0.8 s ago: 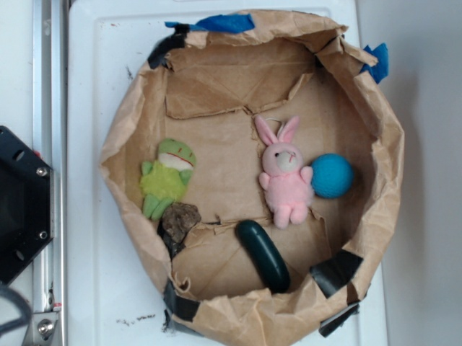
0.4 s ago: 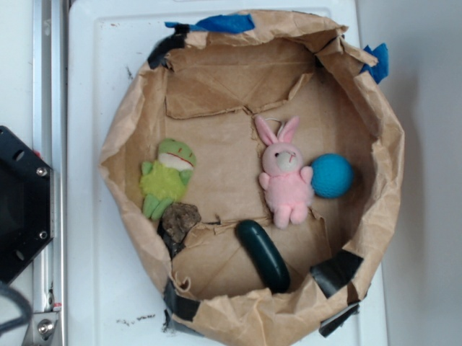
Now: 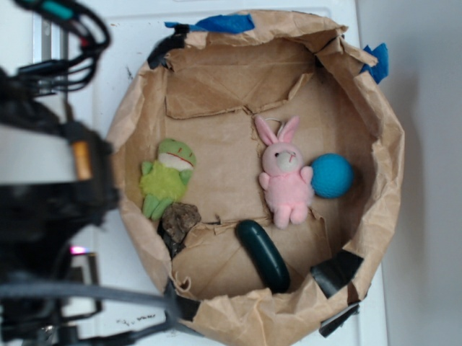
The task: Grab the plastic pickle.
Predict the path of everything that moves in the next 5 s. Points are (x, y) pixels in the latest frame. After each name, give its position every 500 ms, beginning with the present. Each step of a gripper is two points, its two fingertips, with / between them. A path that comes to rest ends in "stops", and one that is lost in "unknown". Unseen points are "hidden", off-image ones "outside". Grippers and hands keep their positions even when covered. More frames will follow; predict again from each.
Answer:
pink plush bunny: (284, 177) hidden hidden (284, 177) (284, 177) (284, 177) (284, 177) (284, 177) (284, 177) (282, 184) (282, 185)
robot's right gripper: (74, 163)/(84, 278) (205, 191)/(189, 299) (296, 163)/(268, 246) (314, 166)/(279, 234) (314, 166)/(279, 233) (300, 177)/(261, 232) (281, 206)/(236, 257) (287, 226)/(238, 275) (301, 239)/(253, 285) (286, 255)/(234, 292) (288, 247)/(250, 277)

